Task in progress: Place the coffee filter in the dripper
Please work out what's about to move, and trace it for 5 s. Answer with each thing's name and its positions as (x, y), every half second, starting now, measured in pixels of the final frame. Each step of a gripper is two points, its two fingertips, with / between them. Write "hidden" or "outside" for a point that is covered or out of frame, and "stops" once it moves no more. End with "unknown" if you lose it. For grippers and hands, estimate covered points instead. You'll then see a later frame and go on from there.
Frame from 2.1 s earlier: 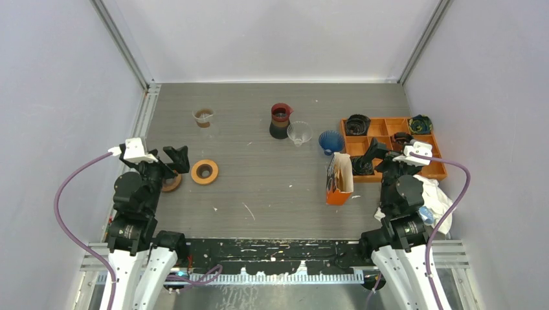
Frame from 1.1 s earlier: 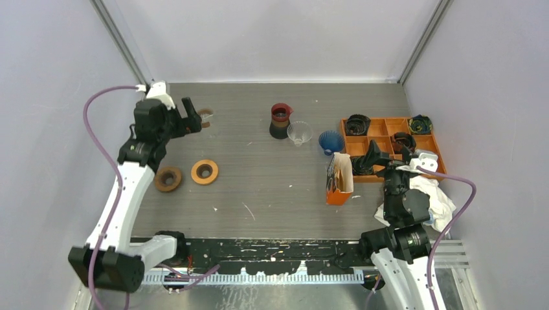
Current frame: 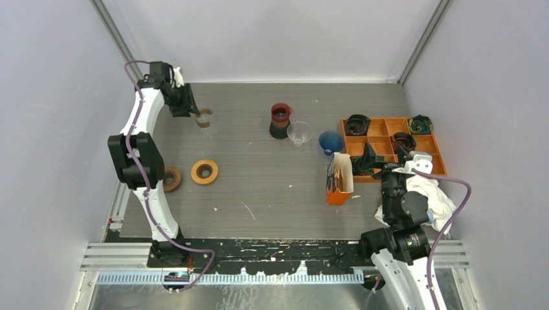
glass carafe with brown collar: (205, 122) (211, 125) (221, 135) (237, 152) (237, 163) (242, 161) stops
robot's left gripper: (190, 115)/(199, 113) (197, 117)/(199, 116) (204, 127)/(205, 127) (224, 144)/(225, 144) (225, 161)/(225, 161) (229, 161)/(230, 160) (229, 159)/(234, 157) (214, 155)/(237, 145) (185, 162)/(209, 148) (180, 179)/(201, 163) (184, 184)/(202, 171)

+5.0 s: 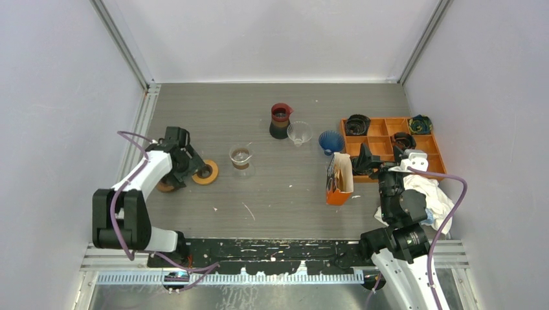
light wooden ring holder: (204, 171) (204, 172) (202, 168) (202, 155) (215, 145) (233, 147) (239, 150) stops
robot's left gripper: (185, 185)/(202, 172) (191, 183)/(201, 176) (191, 179)/(198, 174) (185, 160)/(192, 156) (201, 150)/(209, 147) (223, 148)/(231, 147) (226, 152)/(234, 152) (223, 151)/(238, 152) (215, 145)/(237, 145) (214, 165)/(236, 163) (217, 169)/(238, 167)
robot's right gripper: (363, 142)/(393, 145) (363, 142)/(393, 145) (363, 142)/(393, 145) (363, 143)/(393, 145) (361, 143)/(391, 144) (361, 143)/(391, 144) (360, 143)/(390, 144) (360, 143)/(390, 144) (355, 143)/(385, 143) stops

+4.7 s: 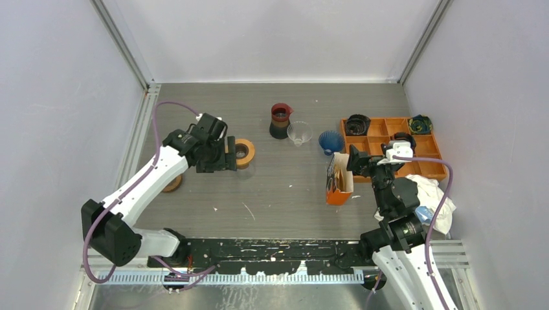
light wooden ring holder: (240, 152) (241, 150) (242, 148) (242, 148) (241, 148) (241, 148) (244, 153) (248, 158) stops
robot's left gripper: (214, 171)/(236, 168) (219, 170)/(239, 167) (220, 166)/(241, 164) (213, 151)/(233, 144) (219, 142)/(230, 130) (229, 152)/(237, 141) (235, 165)/(243, 155) (238, 170)/(247, 161) (222, 166)/(234, 154) (193, 148)/(213, 138) (179, 148)/(205, 141)
robot's right gripper: (351, 144)/(381, 143) (352, 144)/(381, 143) (351, 144)/(381, 143) (342, 144)/(371, 140) (341, 145)/(369, 140) (341, 145)/(369, 140) (341, 145)/(369, 140) (338, 146)/(366, 140) (326, 141)/(351, 133) (309, 135)/(332, 129) (302, 126)/(318, 122)

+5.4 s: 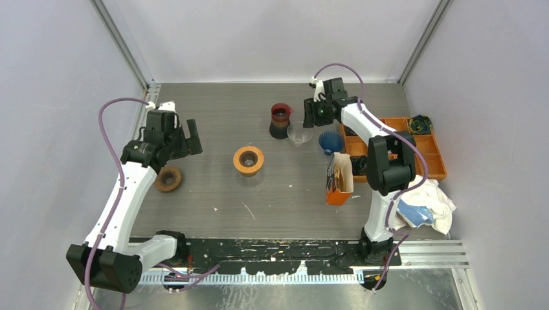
clear glass dripper: (299, 134) (298, 133) (298, 134) (289, 132) (265, 135) (249, 143) (244, 151) stops
robot's left gripper: (172, 152)/(199, 146) (172, 152)/(199, 147) (177, 152)/(203, 147) (191, 153)/(215, 146) (205, 154)/(224, 144) (212, 154)/(227, 143) (217, 153)/(230, 143) (221, 153)/(233, 143) (224, 153)/(236, 144) (226, 154)/(237, 146) (229, 154)/(237, 148)
robot's right gripper: (304, 126)/(315, 124) (305, 130)/(307, 130) (305, 132)/(306, 131) (299, 129)/(300, 129) (277, 128)/(278, 128) (257, 136)/(258, 136) (252, 145)/(253, 145) (252, 144)/(253, 144) (253, 140)/(254, 140) (255, 145)/(256, 145) (253, 145)/(254, 145)

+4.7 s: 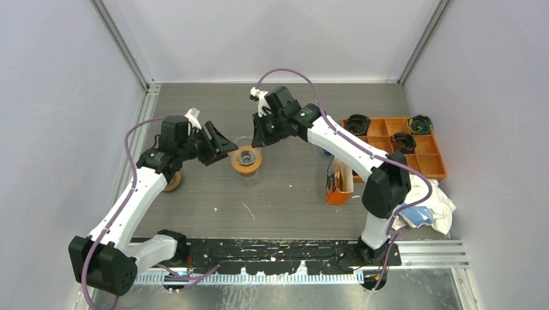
robot's left gripper: (228, 154)/(237, 147) (231, 153)/(236, 150) (232, 152)/(235, 150) (233, 153)/(235, 152) (234, 155)/(236, 154) (234, 156)/(236, 154) (231, 160)/(235, 157) (226, 161)/(233, 157) (213, 157)/(231, 149) (198, 155)/(222, 151) (180, 154)/(208, 153)
robot's right gripper: (254, 145)/(254, 145) (253, 145)/(254, 145) (252, 145)/(253, 145) (251, 146)/(252, 145) (251, 147)/(251, 147) (250, 147)/(250, 147) (247, 147)/(248, 146) (246, 151)/(251, 148) (247, 146)/(257, 140) (278, 147)/(296, 138) (314, 155)/(334, 151)

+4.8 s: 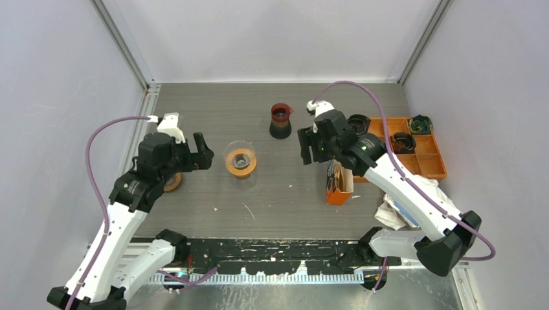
brown paper coffee filter: (339, 177) (339, 177) (339, 177) (339, 177) (339, 177) (339, 177) (337, 175) (328, 162) (318, 149) (302, 141) (292, 138)
robot's left gripper: (185, 153)/(212, 152) (174, 149)/(203, 148) (171, 149)/(200, 148) (169, 150)/(198, 148) (169, 150)/(198, 148) (169, 150)/(198, 148) (171, 150)/(200, 149) (182, 147)/(209, 146) (199, 147)/(222, 144) (227, 144)/(250, 145) (252, 136)/(277, 141)
robot's right gripper: (303, 154)/(323, 148) (335, 159)/(349, 159) (341, 170)/(348, 170) (341, 172)/(347, 172) (341, 174)/(346, 174) (340, 174)/(345, 174) (342, 174)/(343, 174) (343, 155)/(343, 155) (334, 137)/(334, 137) (306, 133)/(306, 133) (292, 128)/(292, 128)

